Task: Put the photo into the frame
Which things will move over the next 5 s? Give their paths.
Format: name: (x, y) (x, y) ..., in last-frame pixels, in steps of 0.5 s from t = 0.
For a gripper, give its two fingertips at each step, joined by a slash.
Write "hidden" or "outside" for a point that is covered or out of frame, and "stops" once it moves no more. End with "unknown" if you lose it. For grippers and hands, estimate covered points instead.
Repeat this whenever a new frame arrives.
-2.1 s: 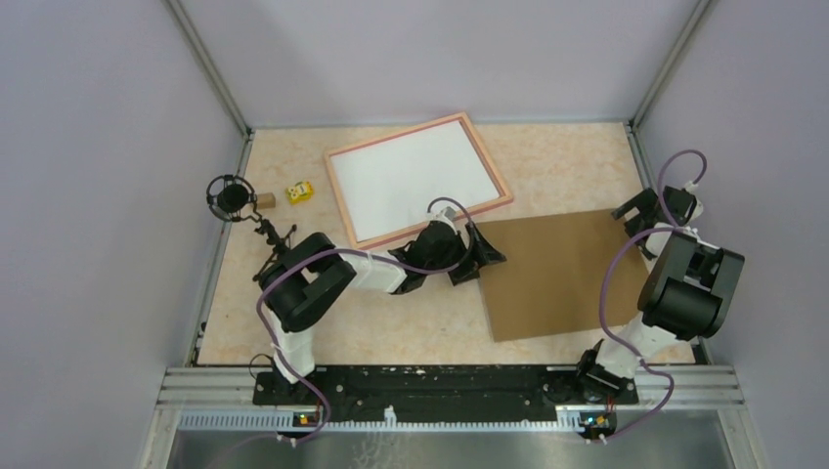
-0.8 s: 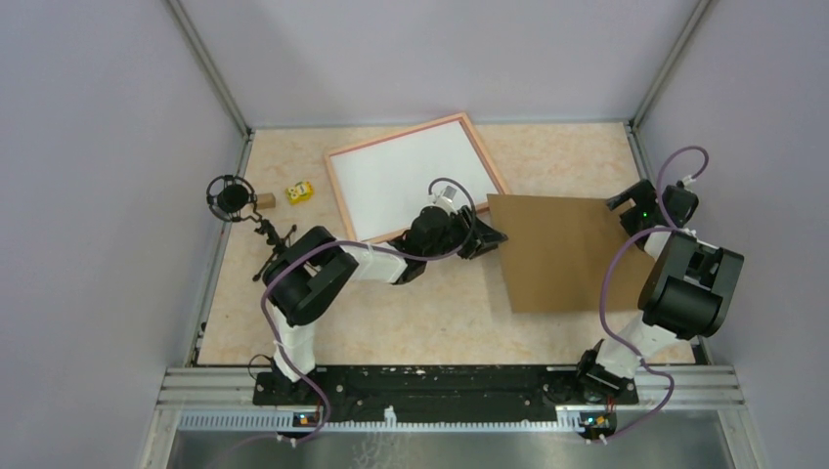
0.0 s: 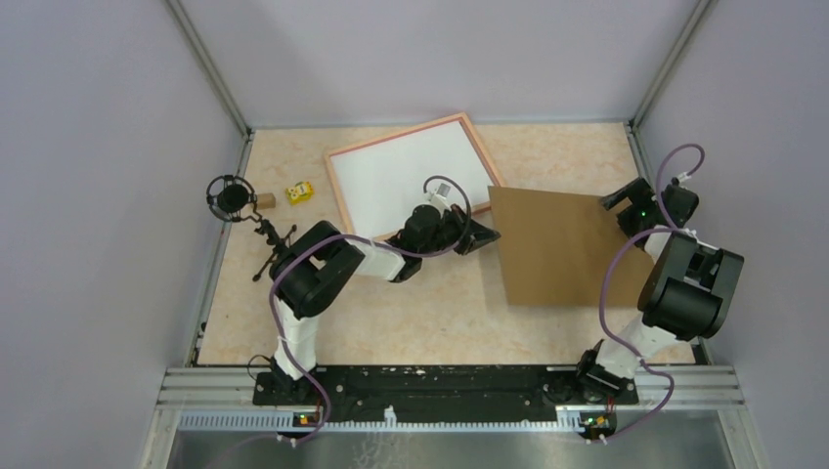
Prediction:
brown backing board: (571, 247) (531, 240) (509, 235) (514, 234) (511, 234) (484, 224) (426, 195) (409, 180) stops
robot's left gripper: (498, 233)/(498, 233) (449, 220)/(449, 220) (435, 215)/(436, 214) (448, 211)/(451, 207) (451, 214)/(451, 214) (424, 198)/(424, 198) (366, 176)/(366, 176) (346, 165)/(346, 165) (337, 158)/(337, 158) (335, 161)/(335, 161) (334, 164)/(334, 164)
robot's right gripper: (601, 200)/(620, 225) (575, 202)/(597, 223) (564, 202)/(586, 221) (558, 198)/(579, 216) (558, 198)/(579, 216) (547, 185)/(579, 196) (430, 211)/(460, 185) (395, 242)/(417, 200) (406, 232)/(429, 197) (410, 224)/(426, 201) (419, 210)/(420, 210)

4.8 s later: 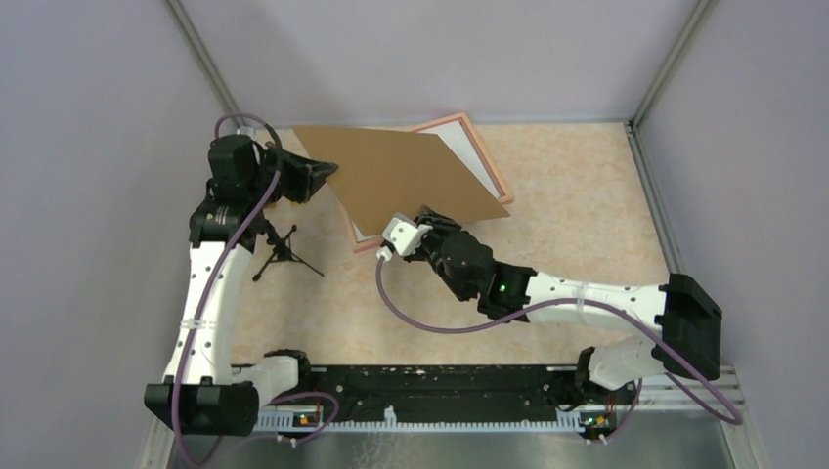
brown backing board: (402, 178) (411, 181) (456, 174) (526, 158) (559, 169) (561, 172) (562, 172) (570, 175) (570, 145) (545, 166) (493, 205)
wooden picture frame: (418, 180) (418, 180) (418, 180) (418, 180) (418, 180) (418, 180) (418, 180) (425, 202) (443, 239) (450, 248) (452, 250)
robot's left gripper: (334, 165)/(334, 165) (330, 168)/(337, 139) (310, 136)/(330, 121) (391, 189)/(421, 188) (406, 219)/(436, 220) (410, 220)/(439, 222) (408, 227)/(437, 230) (424, 250)/(451, 250) (466, 288)/(489, 285) (447, 254)/(473, 260) (368, 181)/(406, 199)
robot's right gripper: (416, 214)/(421, 207) (424, 212)/(424, 212) (480, 178)/(480, 178) (557, 157)/(557, 157) (586, 168)/(586, 168) (589, 162)/(589, 162) (592, 159)/(592, 159) (602, 150)/(602, 150) (613, 111)/(613, 111) (595, 128)/(595, 128) (538, 180)/(538, 180)

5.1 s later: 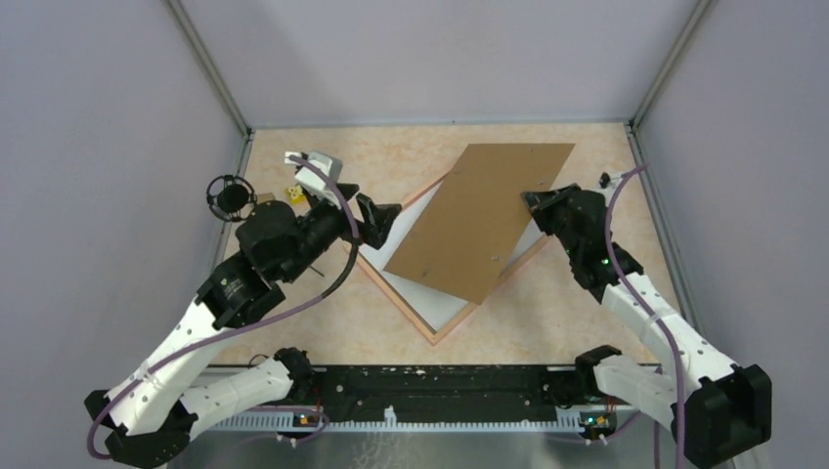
brown backing board: (477, 216) (463, 214) (462, 218) (459, 225) (457, 230) (454, 234) (450, 235) (447, 237) (445, 241) stops
robot's left gripper: (363, 187)/(401, 204) (351, 201)/(389, 214) (347, 197)/(386, 210) (350, 198)/(388, 211) (351, 199)/(390, 212) (352, 199)/(390, 212) (352, 199)/(390, 213) (352, 200)/(390, 213) (355, 201)/(392, 214) stops
robot's right gripper: (526, 192)/(526, 192) (509, 205)/(509, 205) (505, 213)/(505, 213) (500, 221)/(500, 221) (498, 227)/(498, 227) (492, 222)/(495, 233) (470, 216)/(489, 244) (463, 228)/(491, 249) (458, 240)/(488, 257) (457, 250)/(489, 265) (484, 249)/(516, 268)

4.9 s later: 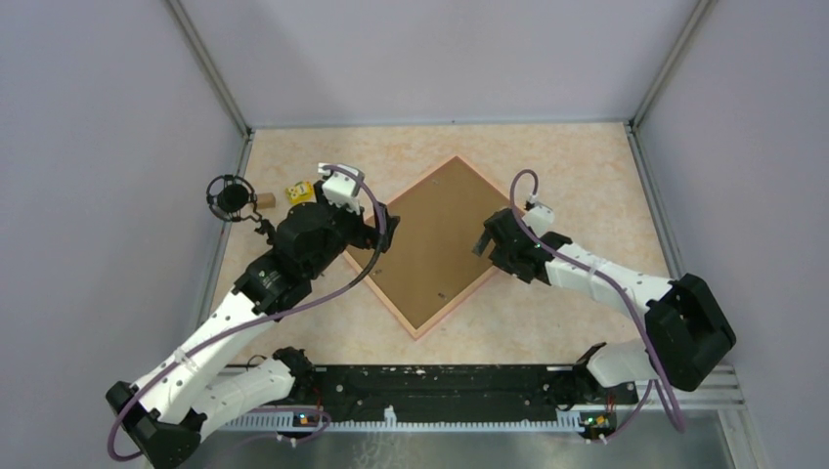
brown backing board: (442, 244) (442, 244) (442, 244) (453, 253) stops
wooden picture frame: (442, 245) (442, 245) (442, 245) (453, 253) stops
robot's left gripper: (361, 203)/(398, 216) (361, 204)/(399, 217) (360, 204)/(398, 216) (361, 204)/(398, 217) (386, 224)/(419, 239) (381, 242)/(413, 250) (377, 264)/(403, 271) stops
robot's right gripper: (482, 248)/(514, 266) (490, 264)/(511, 280) (488, 261)/(499, 269) (514, 263)/(514, 264) (522, 233)/(523, 233) (512, 227)/(538, 233) (502, 274)/(528, 279) (508, 279)/(528, 283) (511, 282)/(527, 285) (516, 283)/(527, 284) (518, 284)/(526, 284)

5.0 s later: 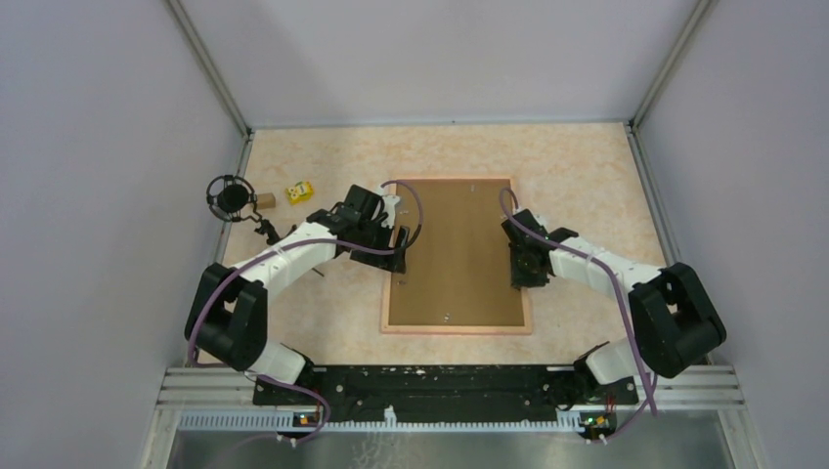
robot's left gripper: (378, 263)/(404, 270) (379, 262)/(405, 270) (379, 262)/(405, 270) (378, 262)/(405, 269) (378, 261)/(405, 269) (378, 261)/(405, 269) (378, 261)/(405, 269) (387, 272)/(415, 276) (401, 353)/(425, 334) (414, 342)/(427, 318) (415, 325)/(420, 316)
robot's right gripper: (518, 284)/(526, 284) (520, 284)/(526, 284) (504, 246)/(534, 250) (497, 207)/(520, 218) (501, 214)/(521, 221) (508, 215)/(516, 218) (511, 216)/(514, 216) (498, 219)/(524, 222) (497, 234)/(518, 237) stops

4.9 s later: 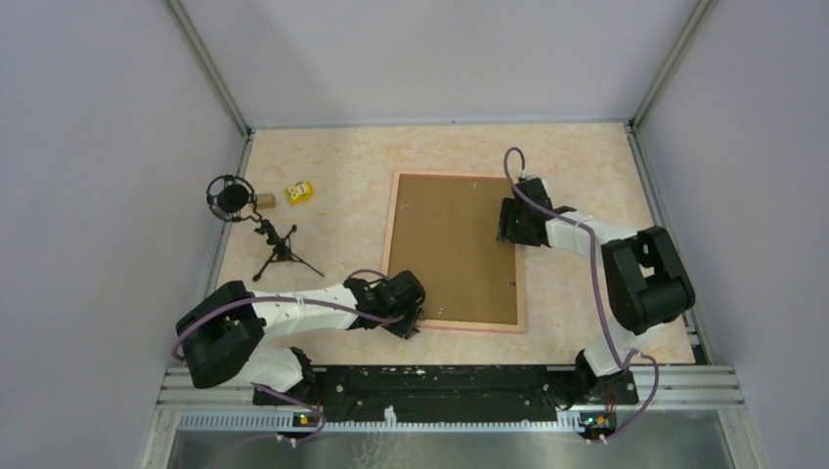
brown backing board: (455, 249) (467, 250) (479, 255) (463, 255) stops
wooden picture frame: (455, 249) (467, 250) (479, 255) (463, 255) stops
robot's left gripper: (417, 328)/(422, 319) (390, 295)/(396, 290) (381, 265)/(389, 265) (365, 244)/(370, 245) (359, 241)/(379, 247) (363, 243)/(382, 248) stops
robot's right gripper: (501, 235)/(520, 238) (513, 223)/(535, 228) (531, 220)/(563, 226) (535, 240)/(563, 248) (535, 238)/(562, 247) (531, 244)/(558, 252) (530, 243)/(555, 249) (535, 245)/(550, 248) (539, 245)/(549, 247) (534, 241)/(558, 245) (530, 254)/(554, 256)

